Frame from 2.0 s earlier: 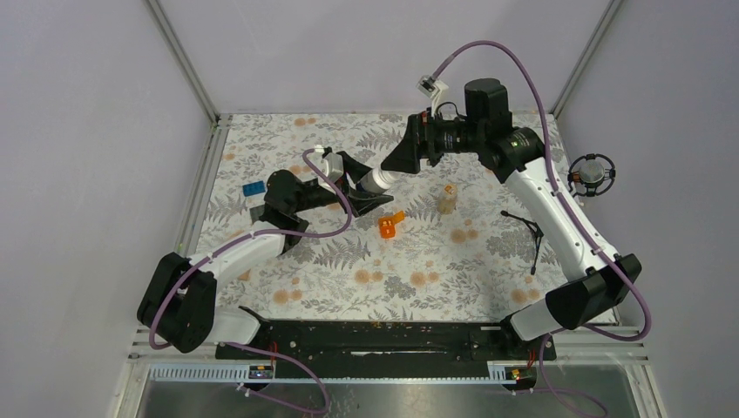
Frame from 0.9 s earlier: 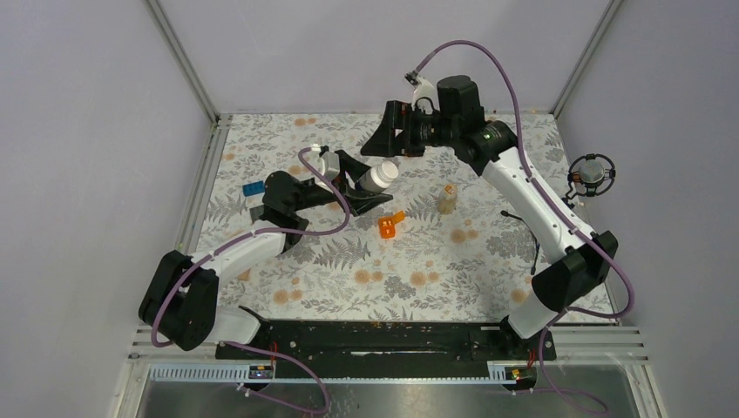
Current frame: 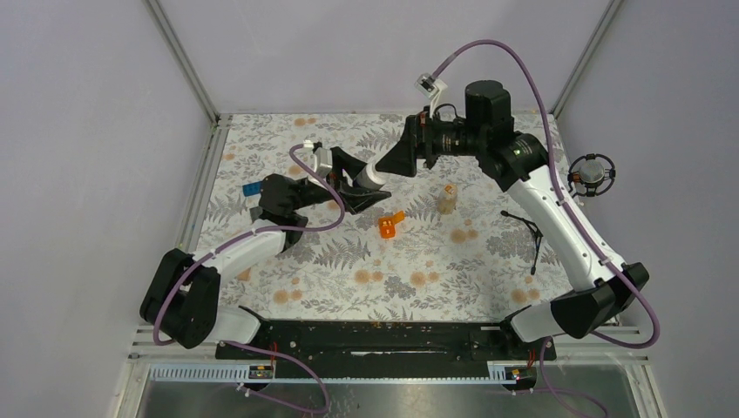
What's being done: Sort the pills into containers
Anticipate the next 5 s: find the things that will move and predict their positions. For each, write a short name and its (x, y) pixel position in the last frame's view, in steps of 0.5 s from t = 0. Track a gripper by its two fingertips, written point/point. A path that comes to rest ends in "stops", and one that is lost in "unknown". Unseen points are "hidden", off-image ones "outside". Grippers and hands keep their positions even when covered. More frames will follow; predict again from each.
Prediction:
white pill bottle: (372, 177) (371, 177) (373, 174) (371, 182) (374, 187) (369, 187) (367, 178) (369, 187) stops
robot's left gripper: (388, 171)/(391, 191) (387, 171)/(390, 189) (386, 172)/(389, 191) (387, 179)/(389, 197) (388, 186)/(389, 204) (388, 185)/(389, 203) (380, 174)/(386, 190) (384, 184)/(388, 202) (389, 191)/(389, 209) stops
robot's right gripper: (376, 166)/(390, 154) (369, 157)/(388, 150) (376, 143)/(400, 145) (387, 174)/(396, 154) (384, 190)/(390, 166) (380, 180)/(384, 173) (365, 164)/(389, 159) (382, 179)/(397, 155) (384, 195)/(390, 176) (370, 169)/(387, 156) (383, 179)/(400, 159)

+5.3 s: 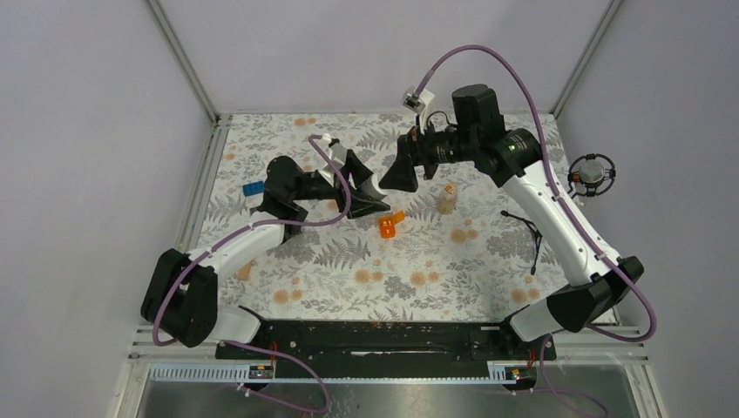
white pill bottle: (371, 189) (373, 204) (373, 217) (374, 223) (374, 225) (374, 226) (374, 227) (375, 227) (375, 226) (374, 218) (373, 215)
robot's left gripper: (392, 187)/(391, 205) (386, 203)/(385, 222) (382, 219)/(381, 236) (383, 226)/(381, 243) (386, 229)/(382, 247) (386, 226)/(383, 244) (387, 230)/(384, 248) (387, 229)/(384, 247) (386, 228)/(384, 246) (386, 218)/(385, 236) (384, 216)/(385, 234)
robot's right gripper: (380, 183)/(394, 164) (377, 167)/(400, 161) (395, 215)/(406, 185) (389, 228)/(397, 195) (388, 231)/(392, 202) (377, 218)/(391, 190) (387, 227)/(394, 196) (384, 224)/(393, 198) (382, 225)/(390, 201) (381, 217)/(385, 207) (375, 213)/(388, 196)

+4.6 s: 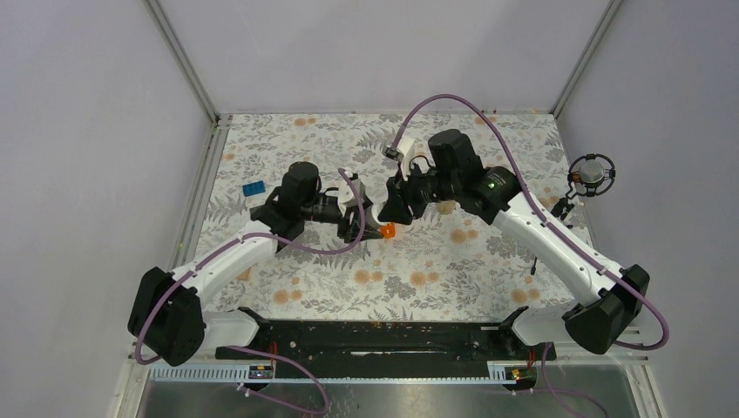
white pill bottle: (373, 216) (373, 215) (374, 213) (375, 209) (375, 208) (385, 209) (435, 223) (454, 230) (463, 233) stops
robot's left gripper: (385, 217)/(385, 235) (384, 215)/(385, 234) (384, 214)/(385, 233) (380, 205)/(383, 223) (381, 203)/(385, 220) (377, 192)/(387, 221) (344, 181)/(371, 196) (334, 203)/(360, 200) (340, 221)/(364, 216) (358, 239)/(373, 235) (370, 233)/(382, 227)
robot's right gripper: (379, 215)/(385, 205) (378, 214)/(391, 196) (382, 215)/(388, 205) (375, 199)/(385, 194) (363, 200)/(384, 193) (370, 200)/(385, 196) (438, 217)/(455, 217) (458, 228)/(475, 229) (452, 216)/(482, 215) (437, 204)/(447, 205) (417, 214)/(423, 215)

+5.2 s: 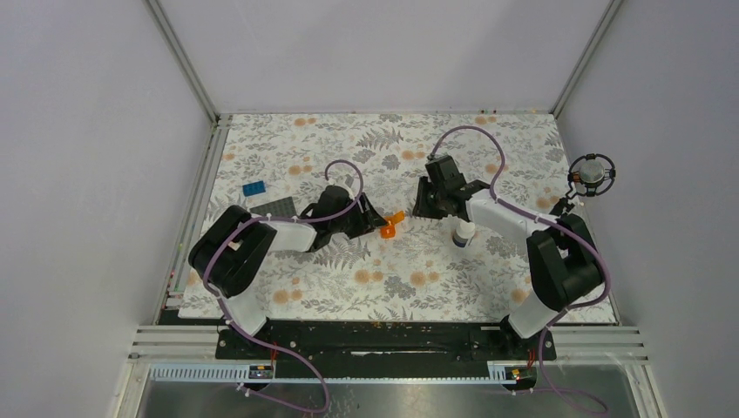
robot's left gripper: (374, 228)/(386, 223) (380, 231)/(386, 229) (382, 230)/(387, 229) (383, 229)/(387, 228) (381, 227)/(386, 226) (378, 222)/(383, 220) (379, 220)/(382, 219) (382, 218)/(383, 217) (383, 218)/(383, 218) (374, 222)/(380, 220) (334, 195)/(363, 190)
robot's right gripper: (414, 213)/(420, 214) (411, 217)/(417, 218) (399, 215)/(406, 216) (393, 219)/(401, 221) (393, 219)/(400, 220) (393, 218)/(400, 219) (393, 218)/(400, 219) (393, 219)/(398, 220) (393, 219)/(399, 220) (391, 211)/(401, 212) (412, 190)/(440, 189)

